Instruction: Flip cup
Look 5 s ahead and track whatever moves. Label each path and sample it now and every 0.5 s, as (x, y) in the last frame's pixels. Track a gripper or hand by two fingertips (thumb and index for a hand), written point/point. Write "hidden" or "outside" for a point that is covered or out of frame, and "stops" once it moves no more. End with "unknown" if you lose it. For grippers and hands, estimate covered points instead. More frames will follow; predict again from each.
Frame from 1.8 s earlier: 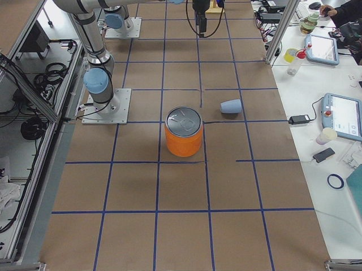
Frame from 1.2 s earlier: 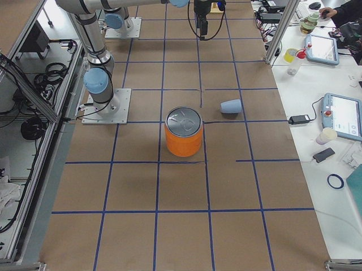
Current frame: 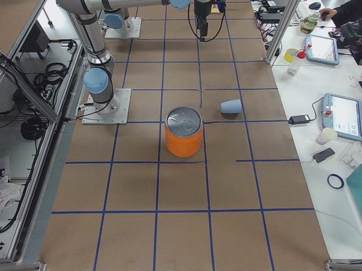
light blue cup: (231, 107) (231, 107) (231, 107) (231, 107) (231, 107) (231, 107) (232, 97) (228, 80) (217, 58) (209, 48) (206, 49)
robot's right gripper: (199, 30)/(202, 41) (200, 30)/(202, 41) (212, 42)/(214, 54) (227, 73)/(229, 85) (230, 94)/(232, 106) (228, 101)/(231, 112) (230, 100)/(232, 109) (228, 74)/(233, 83) (213, 50)/(222, 56) (205, 44)/(216, 45) (202, 49)/(213, 47)

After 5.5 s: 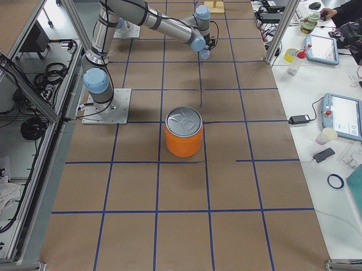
robot's left gripper: outside outside outside outside outside (193, 13)/(196, 13) (193, 25)/(197, 23) (200, 31)/(203, 28) (202, 38)/(206, 33) (201, 44)/(205, 39) (201, 46)/(205, 41)
robot's right gripper: (199, 52)/(209, 50) (196, 54)/(207, 52) (197, 48)/(210, 46) (191, 37)/(205, 36) (186, 31)/(202, 32) (187, 32)/(202, 35) (190, 30)/(198, 37) (191, 27)/(195, 37) (194, 28)/(196, 38) (194, 28)/(195, 39) (205, 24)/(205, 35)

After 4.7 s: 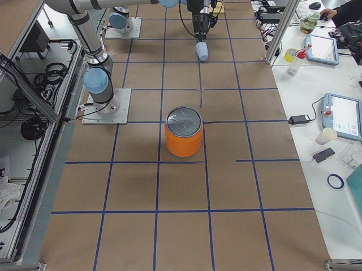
light blue cup: (202, 51) (203, 52) (204, 51) (206, 42) (209, 33) (211, 24) (214, 18) (218, 18) (217, 20) stops
robot's left gripper: (201, 45)/(205, 40) (202, 46)/(205, 42) (204, 45)/(204, 44) (205, 41)/(205, 41) (211, 29)/(211, 29) (210, 20)/(210, 21) (213, 16)/(213, 16) (215, 16)/(215, 17) (214, 19)/(214, 19) (216, 17)/(214, 20) (214, 5)/(212, 12)
robot's right gripper: (198, 27)/(198, 37) (205, 24)/(206, 35) (205, 27)/(205, 38) stops

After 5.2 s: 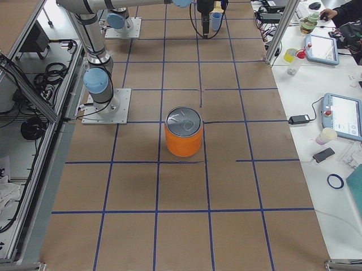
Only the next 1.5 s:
person's hand: (325, 20)/(321, 17) (322, 16)/(317, 12) (321, 15)/(317, 9) (321, 15)/(317, 8)
robot's left gripper: outside/(209, 6) outside outside outside

